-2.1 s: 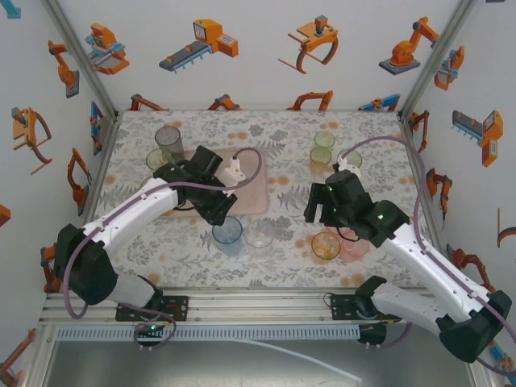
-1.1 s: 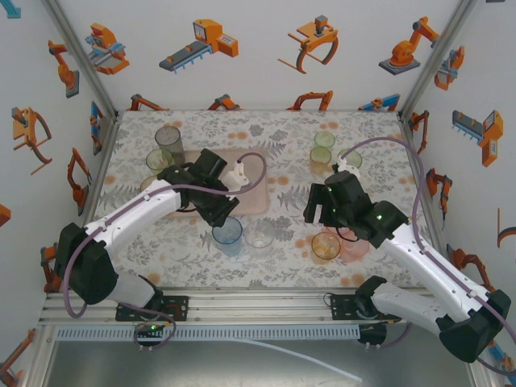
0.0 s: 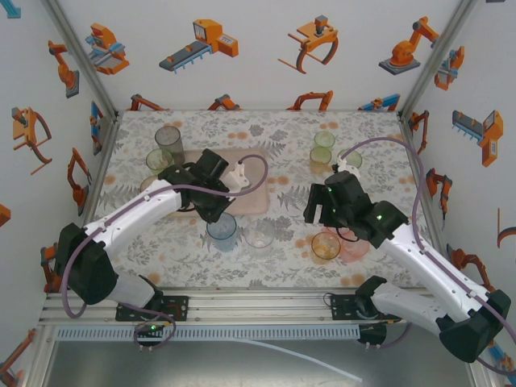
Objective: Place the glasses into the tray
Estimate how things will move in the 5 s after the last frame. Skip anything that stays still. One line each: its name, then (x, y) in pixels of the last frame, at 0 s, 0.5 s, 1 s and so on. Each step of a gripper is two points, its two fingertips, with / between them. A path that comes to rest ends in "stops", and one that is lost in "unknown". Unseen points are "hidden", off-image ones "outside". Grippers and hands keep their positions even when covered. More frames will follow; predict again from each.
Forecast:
blue glass: (223, 232) (220, 226) (209, 209) (198, 194) (193, 191) (191, 193) stops
robot's left gripper: (223, 208)/(225, 210) (221, 202)/(223, 204) (211, 185)/(213, 188) (193, 172)/(195, 174) (186, 168)/(189, 170) (185, 172)/(188, 174) (184, 173)/(186, 175) (181, 173)/(187, 177) (179, 169)/(189, 175) (178, 156)/(189, 163) (168, 146)/(187, 159)
robot's right gripper: (314, 200)/(337, 204) (313, 201)/(336, 205) (313, 201)/(336, 205) (313, 201)/(336, 205) (313, 201)/(336, 205) (313, 201)/(336, 205) (312, 202)/(334, 205) (312, 202)/(334, 206) (311, 202)/(334, 205) (312, 201)/(335, 204) (301, 197)/(322, 196)

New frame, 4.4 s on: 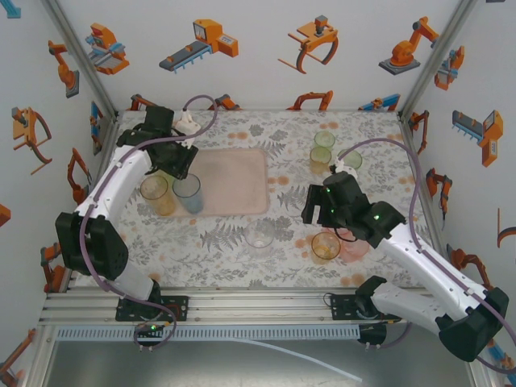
clear glass: (259, 238) (259, 238) (259, 238) (259, 238) (259, 238) (259, 238) (259, 238) (259, 237) (259, 236) (257, 235) (261, 225)
robot's left gripper: (178, 157)/(189, 164) (172, 148)/(190, 160) (151, 157)/(177, 169) (149, 158)/(177, 169) (146, 158)/(175, 168) (148, 158)/(177, 168) (150, 157)/(179, 168) (147, 155)/(177, 166) (148, 155)/(177, 166) (146, 155)/(176, 165) (138, 156)/(169, 163)
robot's right gripper: (311, 201)/(334, 205) (307, 195)/(329, 195) (275, 205)/(295, 200) (270, 206)/(289, 202) (263, 218)/(282, 212) (264, 217)/(281, 211) (266, 215)/(277, 211) (266, 214)/(274, 211) (267, 214)/(271, 212) (268, 213)/(270, 213) (274, 203)/(275, 202)

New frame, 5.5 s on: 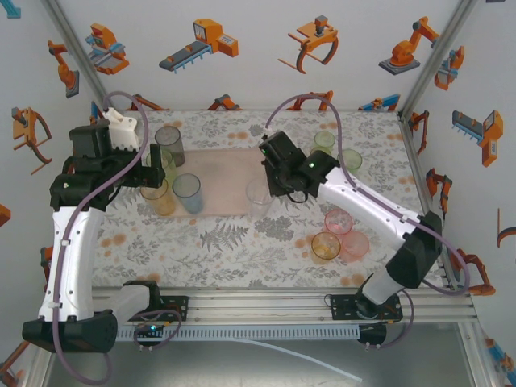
clear glass: (260, 198) (235, 168) (222, 163) (211, 159) (204, 157) (203, 160) (203, 162) (202, 162) (197, 163) (193, 165) (190, 166)
robot's left gripper: (126, 156)/(158, 160) (127, 156)/(159, 161) (132, 155)/(163, 159) (134, 155)/(164, 158) (136, 155)/(166, 158) (137, 156)/(167, 159) stops
robot's right gripper: (273, 176)/(275, 176) (248, 147)/(250, 147) (233, 140)/(234, 140) (223, 137)/(224, 137) (215, 138)/(217, 138) (213, 143)/(215, 143) (214, 149)/(215, 149) (211, 150)/(215, 149) (207, 146)/(213, 146) (203, 144)/(210, 144) (198, 135)/(207, 135)

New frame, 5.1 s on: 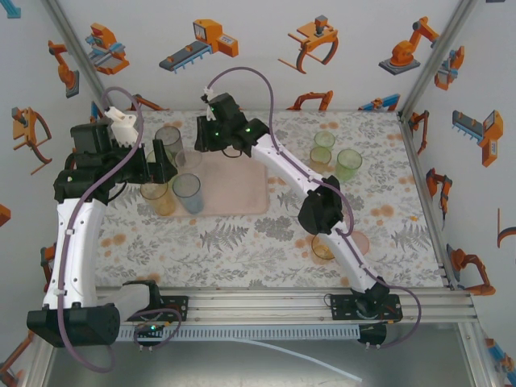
short amber glass: (325, 248) (325, 248) (325, 248) (325, 248) (325, 248) (325, 248) (325, 248) (324, 247) (322, 247) (319, 246) (302, 238)
robot's left gripper: (141, 155)/(169, 157) (139, 161)/(168, 169) (145, 167)/(173, 179) (150, 173)/(177, 185) (155, 173)/(182, 187) stops
robot's right gripper: (197, 135)/(207, 134) (247, 128)/(259, 125) (319, 194)/(331, 194) (331, 222)/(343, 223) (337, 239)/(350, 240) (334, 239)/(346, 241) (319, 235)/(332, 236) (309, 233)/(321, 233) (307, 234)/(315, 233) (308, 233)/(310, 233) (289, 226)/(290, 226)

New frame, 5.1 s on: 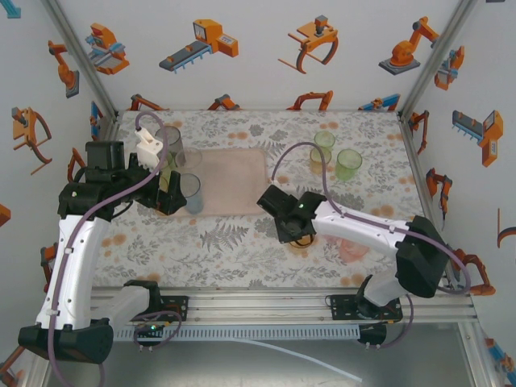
short amber glass: (300, 237) (293, 237) (292, 236) (292, 236) (292, 236) (291, 236) (285, 229) (273, 210) (256, 187) (234, 162) (230, 154)
robot's left gripper: (158, 175)/(184, 188) (158, 175)/(184, 188) (157, 174)/(184, 188) (157, 174)/(184, 188) (157, 174)/(184, 188) (157, 174)/(184, 188) (158, 174)/(184, 187) (137, 161)/(169, 171) (125, 149)/(160, 158) (132, 140)/(165, 149) (141, 133)/(172, 142)
robot's right gripper: (286, 226)/(288, 225) (275, 225)/(281, 224) (283, 215)/(293, 213) (309, 214)/(320, 213) (305, 220)/(315, 220) (303, 221)/(311, 221) (305, 220)/(305, 220) (298, 204)/(298, 204) (271, 170)/(271, 170) (248, 147)/(248, 147) (245, 140)/(245, 140)

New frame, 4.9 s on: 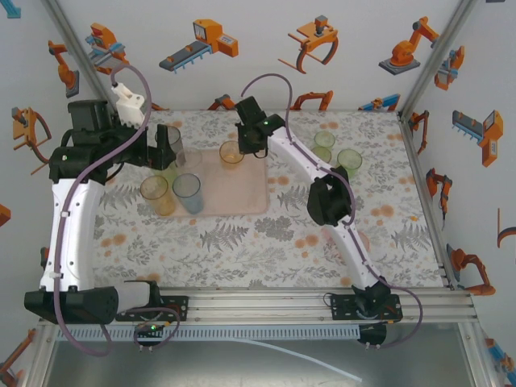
short amber glass: (231, 155) (225, 151) (223, 153) (222, 152) stops
robot's right gripper: (245, 141)/(245, 141) (239, 139)/(239, 139) (237, 140)/(237, 140) (235, 139)/(237, 139) (233, 139)/(237, 139) (229, 137)/(235, 138) (226, 135)/(233, 136) (231, 136)/(238, 137) (233, 123)/(235, 123) (248, 128)/(248, 128) (244, 144)/(244, 144)

